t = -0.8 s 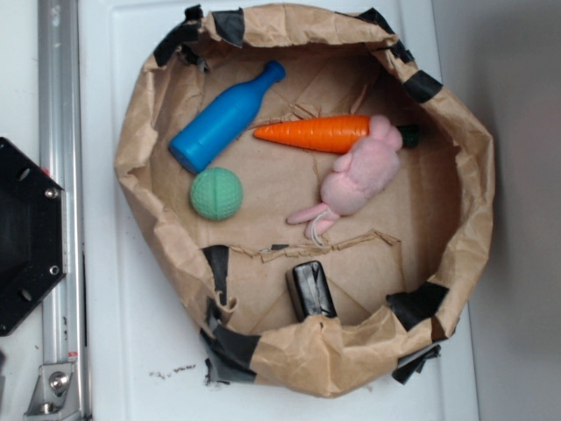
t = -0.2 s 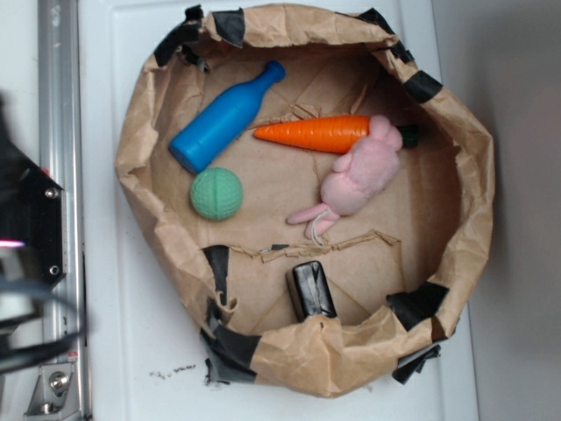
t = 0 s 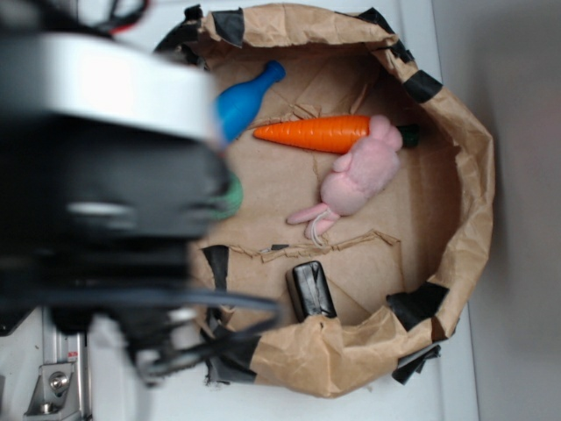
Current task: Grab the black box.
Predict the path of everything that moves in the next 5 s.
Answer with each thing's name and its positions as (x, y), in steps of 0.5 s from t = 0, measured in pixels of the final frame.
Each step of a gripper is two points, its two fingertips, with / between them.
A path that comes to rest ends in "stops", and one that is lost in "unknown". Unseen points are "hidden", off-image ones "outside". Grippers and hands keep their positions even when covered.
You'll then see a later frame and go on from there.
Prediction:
robot's right gripper: (118, 193)/(158, 317) (289, 199)/(288, 314) (353, 180)/(313, 269) (326, 180)/(272, 248) (326, 181)/(272, 249) (330, 218)/(273, 278) (321, 236)/(257, 291) (300, 172)/(234, 238) (324, 184)/(254, 242) (350, 197)/(284, 247) (342, 243)/(270, 286)

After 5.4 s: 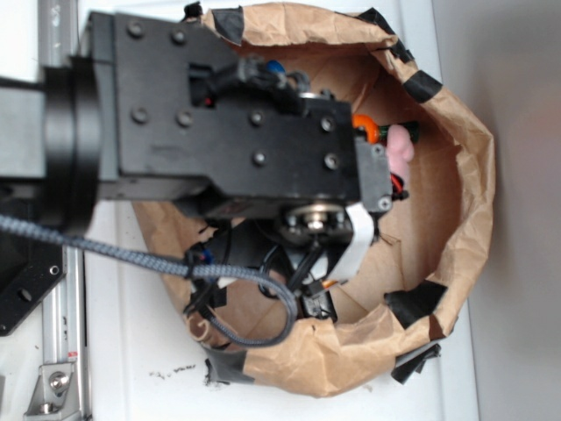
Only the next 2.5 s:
robot's right gripper: (329, 246)/(250, 289) (334, 260)/(260, 299) (351, 323)/(299, 346) (341, 283)/(293, 305) (290, 174)/(255, 222) (247, 140)/(246, 205)

